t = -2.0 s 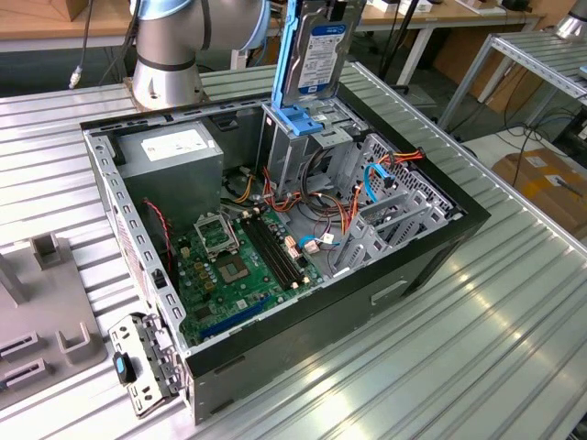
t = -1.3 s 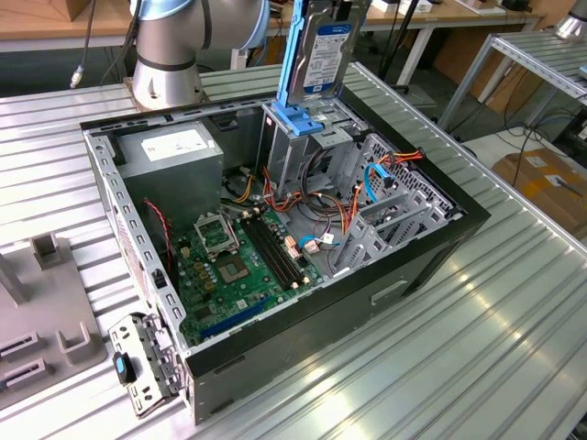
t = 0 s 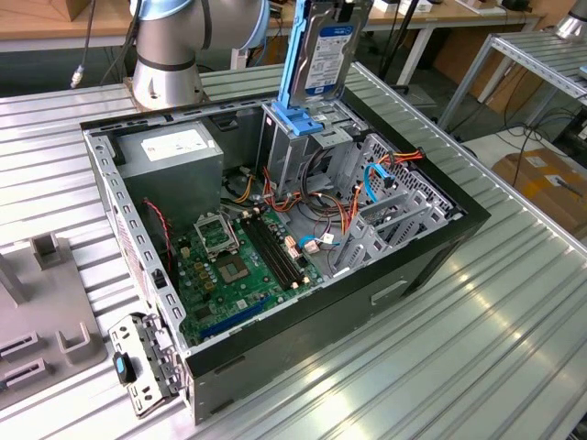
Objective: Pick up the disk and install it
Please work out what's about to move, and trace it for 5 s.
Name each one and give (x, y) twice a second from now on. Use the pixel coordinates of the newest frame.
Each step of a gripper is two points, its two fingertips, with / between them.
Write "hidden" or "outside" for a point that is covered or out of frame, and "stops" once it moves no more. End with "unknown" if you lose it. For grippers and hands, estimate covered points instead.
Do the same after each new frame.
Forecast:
hard disk in blue caddy: (323, 47) (325, 49) (328, 51) (329, 52) (332, 55) (335, 57) (338, 60) (341, 63) (345, 66) (349, 70) (354, 74)
gripper: (330, 10)/(342, 19) (332, 11)/(344, 21) (334, 13)/(346, 22) (337, 15)/(349, 24) (339, 17)/(352, 26) (343, 19)/(355, 29) (346, 22)/(359, 32) (349, 24)/(362, 34) (353, 27)/(366, 36) (357, 30)/(370, 40) (361, 33)/(375, 43)

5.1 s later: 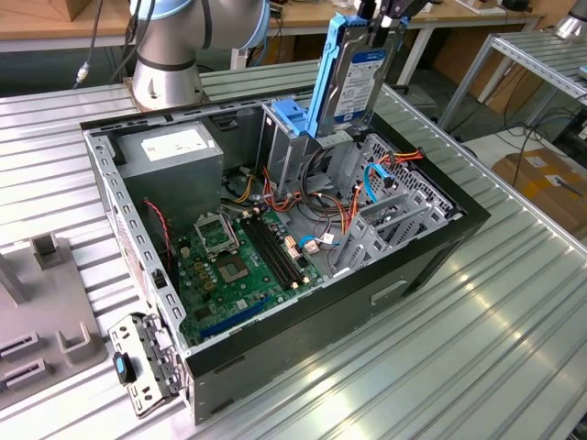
hard disk in blue caddy: (355, 74) (358, 77) (362, 80) (365, 83) (369, 86) (370, 86) (372, 86) (373, 86) stops
gripper: (362, 34)/(376, 44) (366, 37)/(380, 47) (370, 40)/(384, 50) (375, 43)/(389, 53) (378, 46)/(393, 56) (378, 46)/(393, 56) (378, 46)/(393, 56) (381, 46)/(396, 56) stops

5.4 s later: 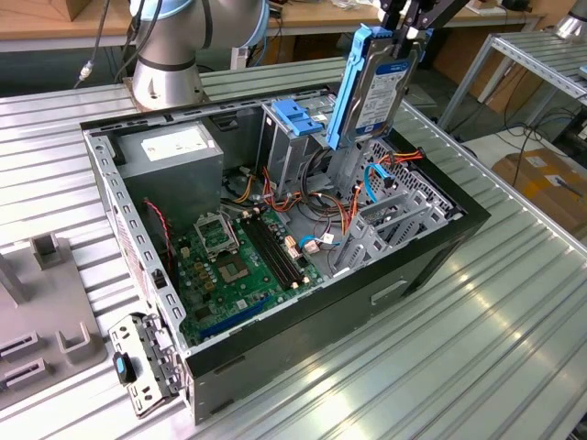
hard disk in blue caddy: (377, 86) (380, 90) (384, 93) (387, 97) (391, 100) (395, 104) (398, 106) (399, 107) (399, 107) (401, 109) (405, 112)
gripper: (385, 45)/(400, 55) (388, 47)/(403, 57) (392, 50)/(407, 60) (397, 54)/(412, 64) (402, 58)/(418, 68) (407, 61)/(423, 72) (410, 64)/(426, 75) (411, 64)/(427, 75) (411, 64)/(427, 76) (411, 64)/(427, 76) (417, 69)/(434, 81)

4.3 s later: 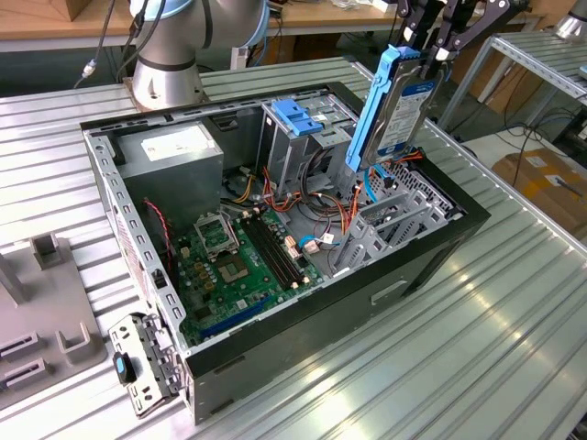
hard disk in blue caddy: (399, 107) (403, 111) (407, 114) (412, 118) (412, 118) (414, 120) (416, 122) (417, 123) (417, 123) (418, 124) (422, 127)
gripper: (411, 64)/(427, 76) (415, 67)/(431, 79) (423, 73)/(439, 85) (425, 75)/(442, 87) (425, 75)/(442, 87) (426, 76)/(443, 88) (429, 79)/(447, 90) (430, 79)/(447, 91) (430, 79)/(448, 91) (430, 79)/(448, 91) (434, 82)/(452, 95)

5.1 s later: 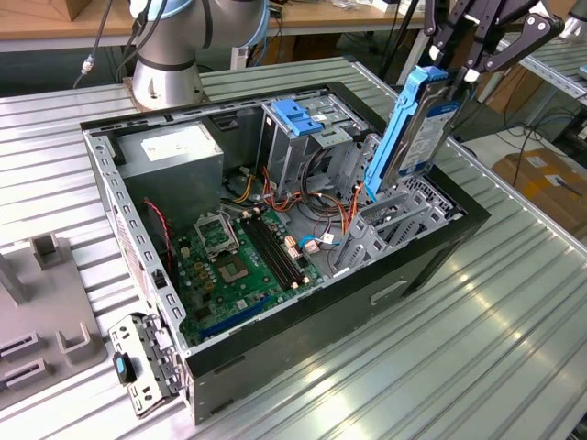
hard disk in blue caddy: (423, 127) (429, 135) (430, 143) (426, 152) (423, 155) (421, 159) (420, 161) (419, 161) (418, 162) (417, 163) (415, 167)
gripper: (436, 84)/(454, 96) (444, 91)/(463, 104) (444, 101)/(463, 114) (440, 109)/(457, 122) (437, 112)/(454, 125) (435, 116)/(452, 129) (434, 118)/(451, 131) (433, 120)/(450, 132) stops

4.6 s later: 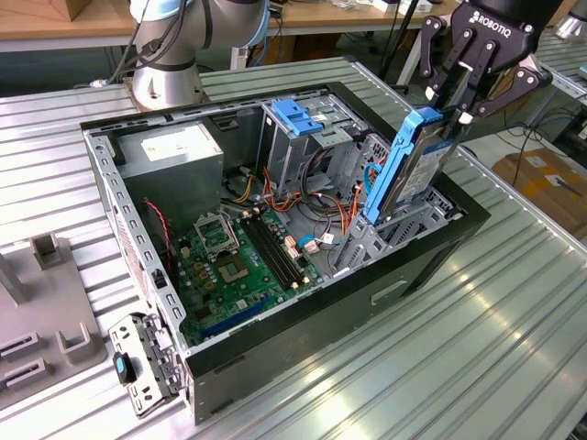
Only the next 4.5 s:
hard disk in blue caddy: (417, 163) (414, 168) (412, 174) (408, 180) (404, 186) (400, 193) (396, 199) (392, 205) (388, 211) (384, 217)
gripper: (432, 121)/(448, 134) (430, 124)/(447, 136) (425, 132)/(442, 145) (422, 138)/(438, 151) (417, 146)/(433, 159) (413, 154)/(428, 167) (408, 162)/(423, 174) (404, 170)/(418, 182) (400, 176)/(414, 188) (396, 183)/(410, 195)

